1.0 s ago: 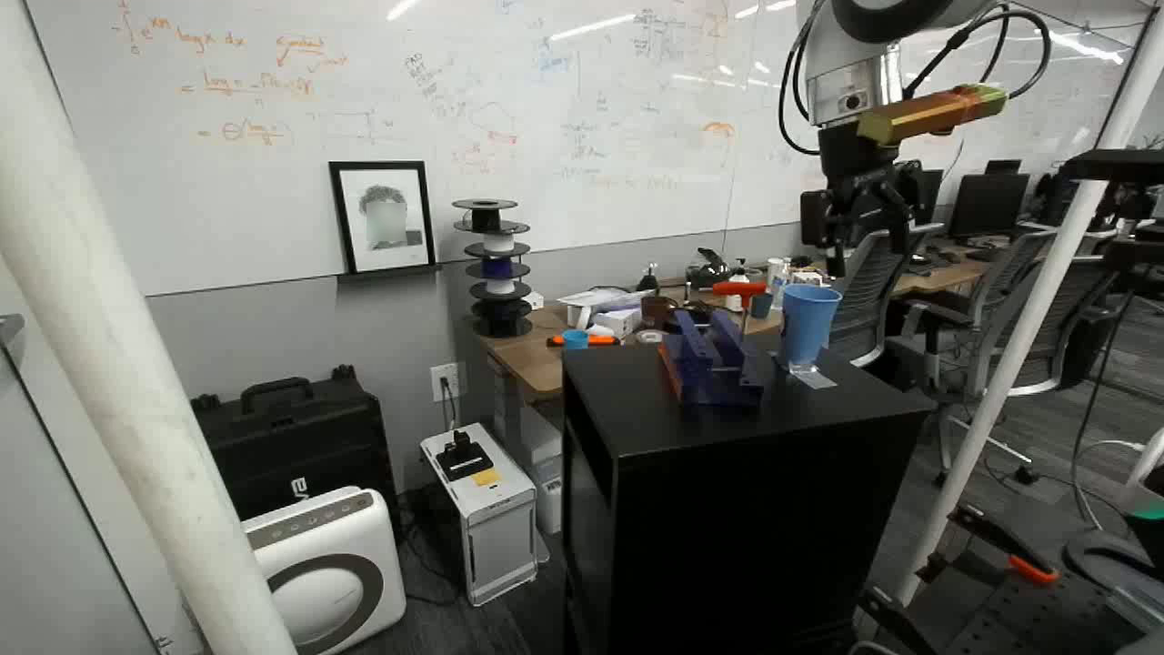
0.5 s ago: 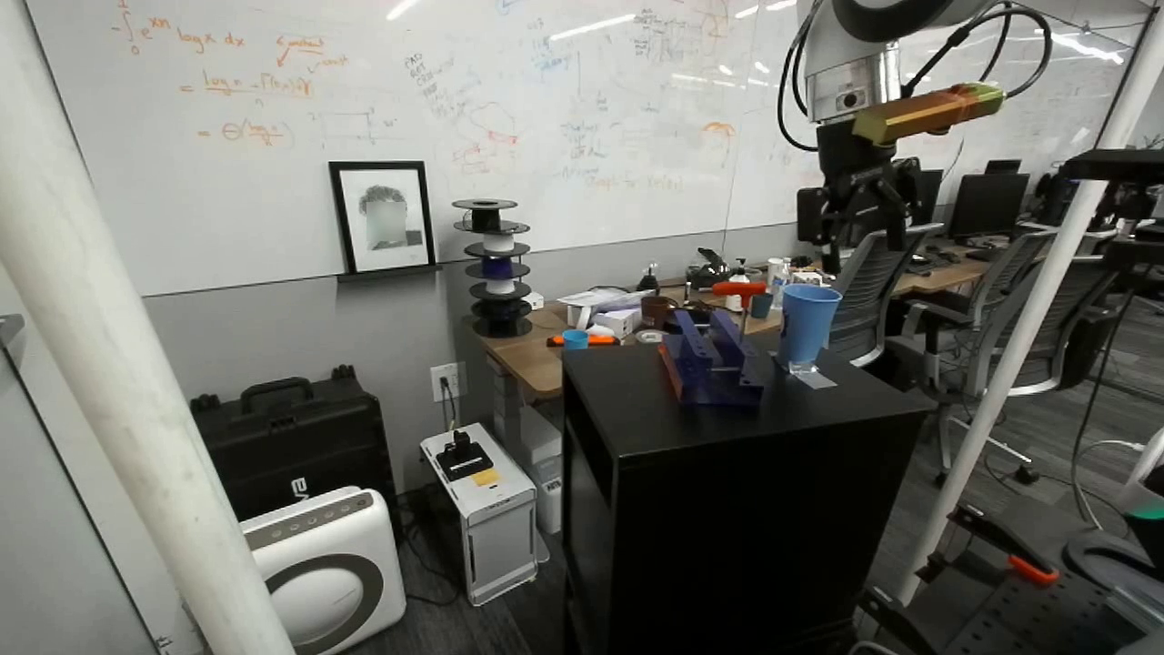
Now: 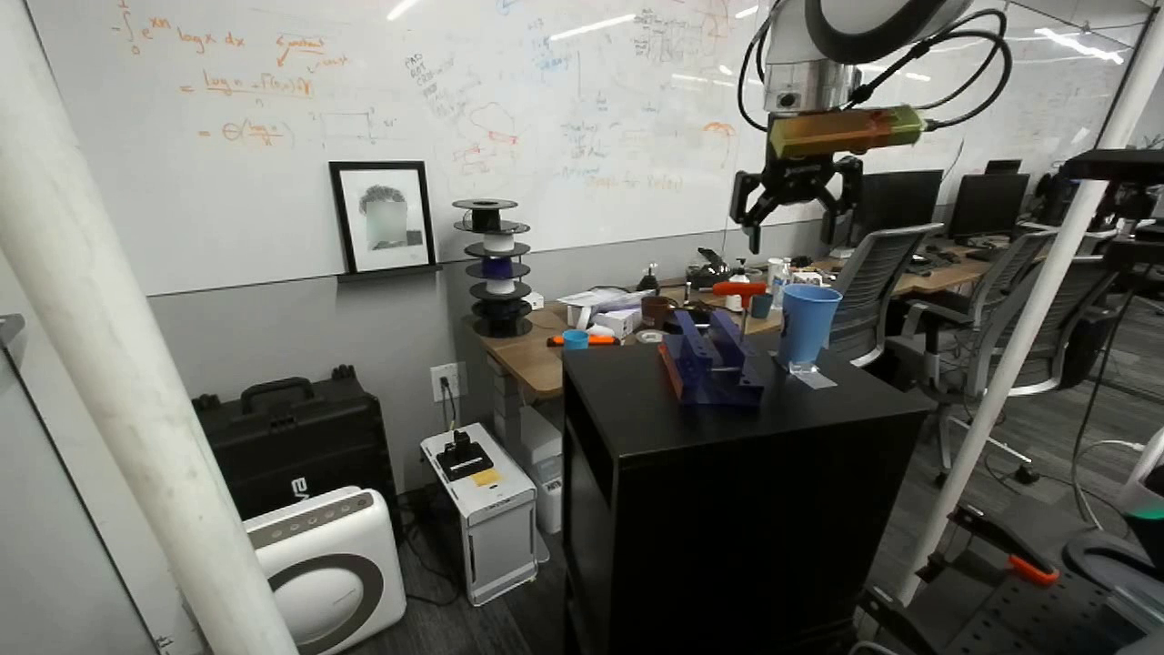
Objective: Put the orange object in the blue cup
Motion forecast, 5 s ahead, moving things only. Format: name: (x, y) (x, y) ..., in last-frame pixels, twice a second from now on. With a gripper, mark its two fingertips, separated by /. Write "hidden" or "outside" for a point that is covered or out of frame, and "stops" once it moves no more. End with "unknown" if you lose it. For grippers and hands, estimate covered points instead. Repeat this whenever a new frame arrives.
gripper: (822, 244)/(756, 253) (758, 250)/(699, 241) (745, 264)/(690, 248) (726, 280)/(670, 260) (735, 303)/(679, 283) (752, 301)/(697, 278) (771, 293)/(717, 268) (769, 294)/(730, 276) (754, 295)/(741, 290) (749, 292)/(736, 287) (744, 274)/(730, 269)

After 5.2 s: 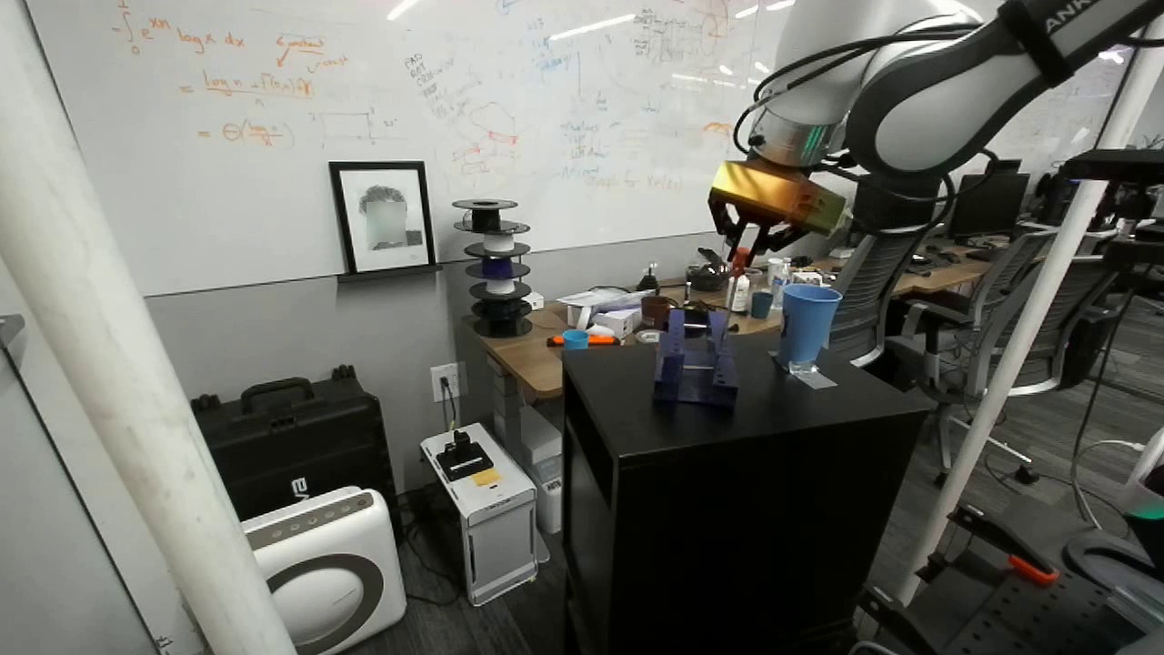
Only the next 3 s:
orange T-handle hex key: (735, 275) (776, 255) (818, 235) (857, 215) (852, 214) (816, 275) (801, 305)
gripper: (744, 263)/(731, 259) (753, 228)/(738, 222) (804, 204)/(789, 199) (873, 198)/(858, 195) (870, 188)/(856, 186) (830, 225)/(811, 222) (839, 208)/(786, 199)

